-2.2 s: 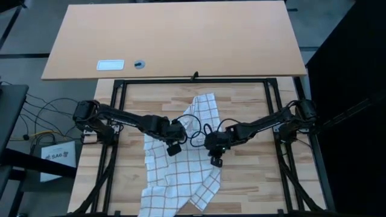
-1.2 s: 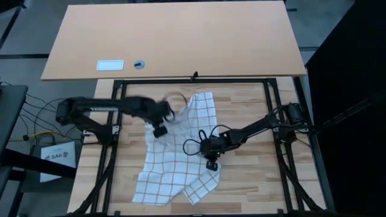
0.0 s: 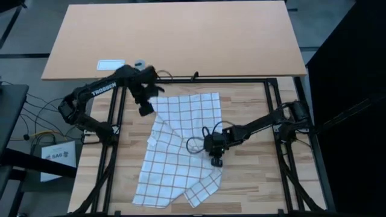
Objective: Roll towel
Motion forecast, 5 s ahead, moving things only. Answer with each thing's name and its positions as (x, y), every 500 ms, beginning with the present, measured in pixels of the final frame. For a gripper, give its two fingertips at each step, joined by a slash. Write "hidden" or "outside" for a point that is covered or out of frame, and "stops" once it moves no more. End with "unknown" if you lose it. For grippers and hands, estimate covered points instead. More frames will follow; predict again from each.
robot's left gripper: (149, 108)/(150, 113) (164, 136)/(165, 140) (162, 149)/(163, 153) (159, 161)/(160, 165) (156, 149)/(158, 153) (160, 136)/(163, 140) (161, 129)/(163, 133) (155, 128)/(157, 132) (153, 125)/(156, 129) (159, 122)/(160, 126) (160, 124)/(162, 128)
robot's right gripper: (209, 155)/(209, 155) (205, 127)/(205, 127) (211, 119)/(211, 119) (217, 113)/(217, 113) (212, 120)/(212, 120) (216, 171)/(216, 171) (208, 180)/(208, 180) (214, 193)/(214, 193) (228, 199)/(228, 199) (221, 193)/(221, 193) (214, 148)/(214, 146)

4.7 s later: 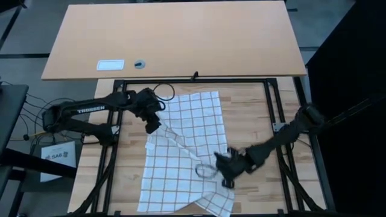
robot's left gripper: (160, 121)/(161, 125) (162, 122)/(163, 127) (165, 106)/(166, 112) (160, 97)/(162, 103) (152, 92)/(155, 98) (149, 95)/(151, 100) (150, 97)/(152, 101) (148, 98)/(150, 102) stops
robot's right gripper: (220, 171)/(220, 171) (212, 131)/(212, 127) (215, 94)/(217, 90) (218, 90)/(219, 86) (217, 90)/(217, 86) (217, 90)/(217, 87) (217, 92)/(217, 88) (216, 94)/(216, 91) (216, 94)/(216, 90) (216, 93)/(217, 90) (217, 95)/(217, 93)

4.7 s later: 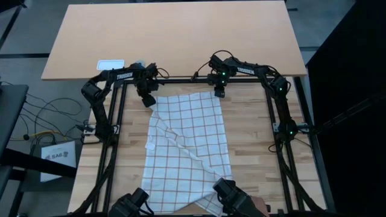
white checkered towel: (186, 154) (187, 149) (187, 143) (188, 138) (188, 136) (187, 143) (187, 151) (187, 155) (187, 159) stops
robot's left gripper: (146, 100)/(148, 104) (146, 101)/(147, 102) (151, 85)/(151, 85) (150, 74)/(150, 74) (148, 74)/(148, 74) (148, 84)/(148, 84) (147, 104)/(147, 104) (140, 131)/(140, 131) (140, 149)/(140, 149) (142, 165)/(142, 165) (142, 173)/(142, 173)
robot's right gripper: (216, 93)/(216, 90) (218, 94)/(218, 94) (221, 81)/(221, 81) (226, 74)/(226, 74) (227, 71)/(227, 71) (233, 85)/(233, 85) (235, 113)/(235, 113) (235, 134)/(235, 134) (238, 151)/(238, 151) (239, 165)/(239, 165) (237, 178)/(237, 178)

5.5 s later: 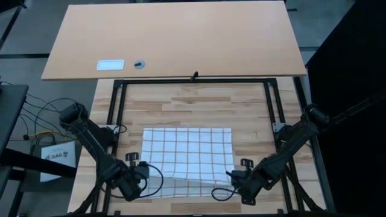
white checkered towel: (188, 163) (188, 165) (189, 166) (189, 167) (189, 168) (189, 169) (189, 169) (191, 167) (189, 159) (189, 155) (189, 155)
robot's left gripper: (140, 177)/(140, 177) (142, 187)/(142, 187) (143, 189)/(143, 189) (143, 190)/(143, 190) (141, 193)/(141, 193) (137, 199)/(136, 204) (153, 183)/(153, 187) (157, 183)/(156, 187) (155, 174)/(155, 178) (158, 181)/(158, 185) (163, 169)/(161, 175)
robot's right gripper: (238, 185)/(238, 185) (238, 190)/(238, 190) (237, 198)/(237, 198) (238, 200)/(238, 200) (237, 201)/(237, 200) (238, 209)/(238, 204) (221, 187)/(222, 183) (223, 174)/(224, 170) (221, 163)/(222, 159) (224, 168)/(224, 164) (215, 174)/(216, 168)

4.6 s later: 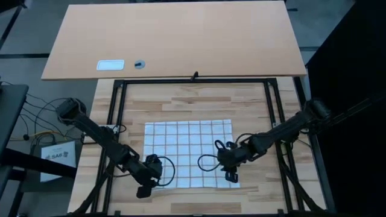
robot's left gripper: (161, 180)/(160, 185) (160, 167)/(159, 173) (153, 186)/(153, 193) (156, 195)/(156, 200) (160, 188)/(161, 197) (156, 185)/(157, 193) (156, 184)/(157, 192) (156, 183)/(157, 192) (156, 183)/(157, 191) (156, 181)/(158, 188) (154, 181)/(154, 181)
robot's right gripper: (221, 169)/(221, 165) (218, 180)/(218, 172) (235, 196)/(234, 186) (232, 195)/(232, 186) (232, 195)/(232, 186) (230, 193)/(231, 184) (226, 191)/(226, 182) (229, 192)/(228, 184) (226, 186)/(226, 178) (225, 185)/(225, 178) (226, 185)/(226, 184)

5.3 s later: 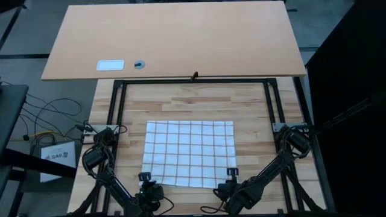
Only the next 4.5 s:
white checkered towel: (189, 154) (189, 157) (189, 159) (189, 161) (189, 166) (189, 170) (189, 170) (190, 168) stops
robot's left gripper: (154, 182)/(154, 182) (154, 186)/(154, 186) (154, 186)/(154, 186) (152, 193)/(152, 193) (151, 199)/(151, 199) (148, 203)/(148, 203) (148, 198)/(148, 198) (151, 192)/(151, 192) (155, 186)/(155, 186) (154, 185)/(154, 185)
robot's right gripper: (227, 186)/(227, 186) (228, 188)/(228, 188) (228, 188)/(228, 188) (230, 192)/(230, 192) (235, 201)/(235, 201) (236, 198)/(236, 198) (233, 195)/(233, 195) (233, 187)/(233, 187) (233, 179)/(233, 179) (232, 180)/(232, 180)

